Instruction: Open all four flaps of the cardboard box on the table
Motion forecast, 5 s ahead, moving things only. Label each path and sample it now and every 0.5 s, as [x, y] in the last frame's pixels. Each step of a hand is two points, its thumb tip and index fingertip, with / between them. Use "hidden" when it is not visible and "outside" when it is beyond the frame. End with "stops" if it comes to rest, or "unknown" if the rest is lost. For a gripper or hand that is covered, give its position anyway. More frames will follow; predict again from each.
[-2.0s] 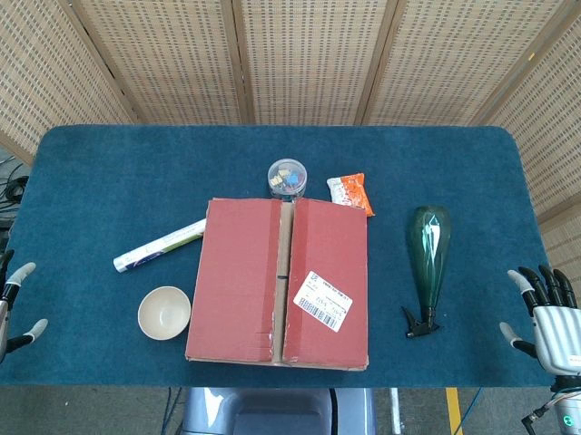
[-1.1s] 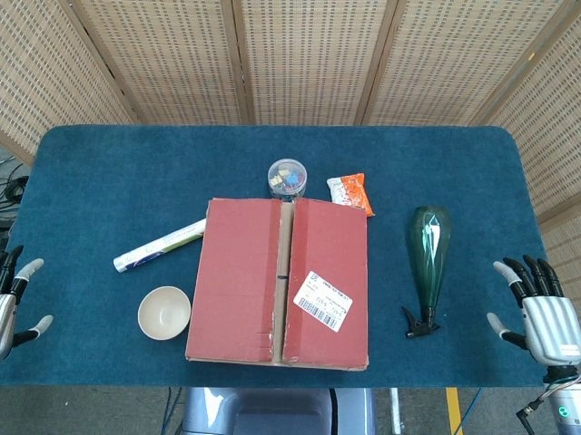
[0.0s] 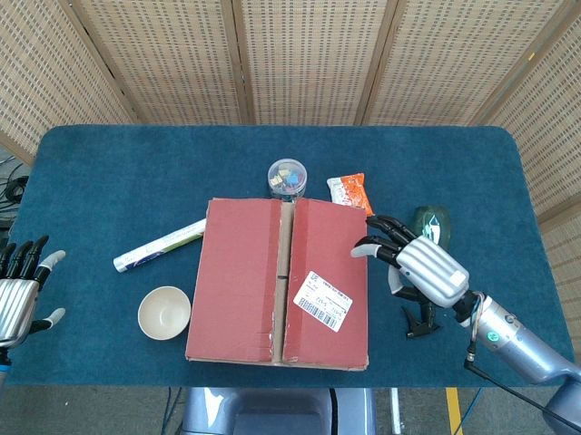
left robot hand: [63, 311]/[64, 254] [66, 310]/[68, 253] [67, 309]/[68, 253] [66, 310]/[67, 254] [67, 310]/[68, 254] [67, 310]/[69, 253] [68, 308]/[69, 251] [69, 306]/[71, 249] [71, 304]/[73, 247] [72, 304]/[74, 247] [86, 299]/[95, 244]
right robot hand: [394, 288]/[353, 253] [338, 295]/[296, 277] [317, 297]/[272, 282] [310, 297]/[270, 284] [315, 296]/[274, 283] [320, 294]/[280, 280] [330, 285]/[292, 267] [349, 267]/[311, 246] [373, 251]/[336, 226] [411, 236]/[375, 208] [441, 229]/[406, 194]

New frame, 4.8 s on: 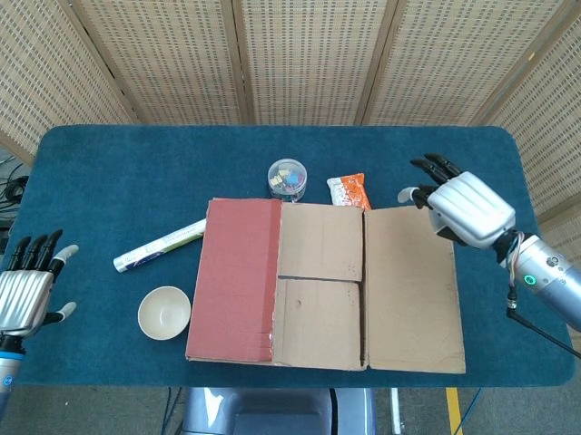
left robot hand: [74, 304]/[77, 247] [104, 290]/[123, 239] [150, 279]/[183, 238] [203, 284]/[243, 249] [248, 296]/[276, 264] [283, 304]/[294, 276] [288, 302]/[288, 277] [283, 299]/[277, 276] [274, 292]/[265, 268] [251, 290]/[239, 263] [212, 282]/[197, 257]
right robot hand: [436, 227]/[400, 198] [448, 231]/[413, 187] [468, 244]/[442, 187] [488, 264]/[475, 201] [499, 273]/[492, 210] [506, 276]/[502, 213] [511, 277]/[507, 214] [511, 277]/[508, 213] [507, 275]/[504, 212] [504, 274]/[500, 211] [498, 274]/[493, 211]

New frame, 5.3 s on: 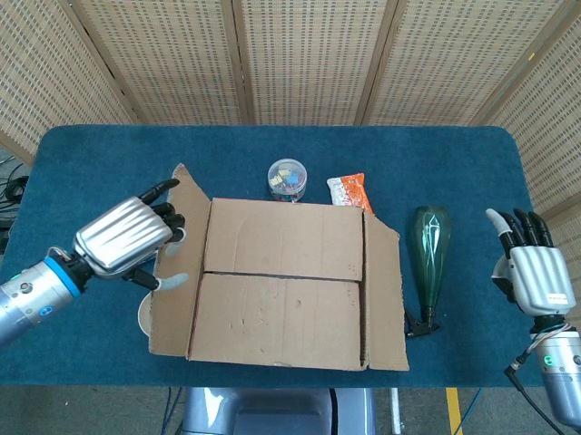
left robot hand: [186, 276]/[170, 253] [136, 272]/[116, 256] [133, 276]/[119, 255] [163, 269]/[176, 213] [198, 270]/[222, 212] [219, 273]/[241, 216] [226, 276]/[249, 220] [230, 273]/[254, 215] [227, 243]/[249, 184] [221, 198]/[237, 138] [219, 180]/[232, 122]
right robot hand: [495, 275]/[488, 211] [487, 275]/[480, 212] [490, 278]/[483, 214] [489, 281]/[482, 217] [479, 284]/[469, 222] [471, 284]/[462, 224] [470, 284]/[464, 223] [474, 283]/[468, 222] stops

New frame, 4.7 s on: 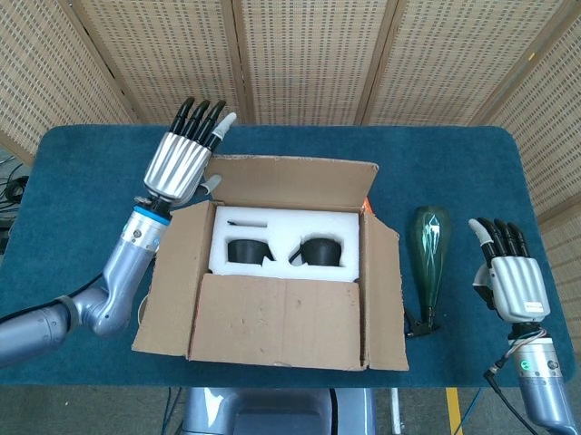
left robot hand: [219, 178]/[234, 115] [220, 182]/[230, 126] [222, 201]/[222, 160] [229, 241]/[219, 217] [238, 269]/[228, 250] [241, 282]/[228, 263] [246, 292]/[231, 270] [250, 297]/[235, 274] [247, 295]/[237, 276] [245, 295]/[242, 281] [240, 294]/[249, 294]
right robot hand: [476, 283]/[471, 221] [475, 284]/[469, 222] [473, 286]/[466, 224] [474, 287]/[468, 225] [479, 288]/[475, 226] [483, 288]/[479, 226] [487, 289]/[485, 226] [491, 289]/[490, 226] [488, 288]/[486, 226] stops

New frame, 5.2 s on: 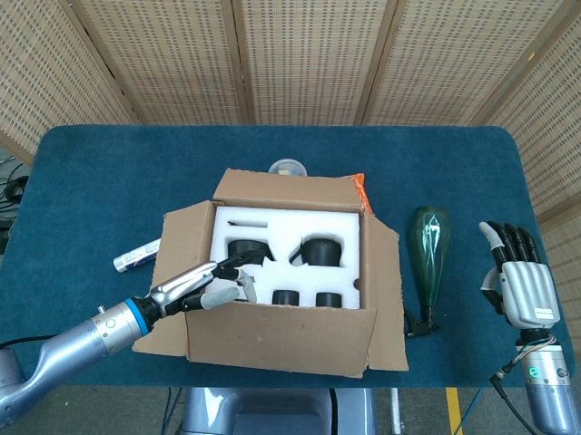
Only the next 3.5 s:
left robot hand: [237, 292]/[252, 301] [213, 324]/[241, 343] [190, 359]/[221, 378] [188, 387]/[217, 405] [187, 383]/[216, 394] [176, 357]/[201, 343] [133, 314]/[137, 275] [84, 298]/[69, 255]

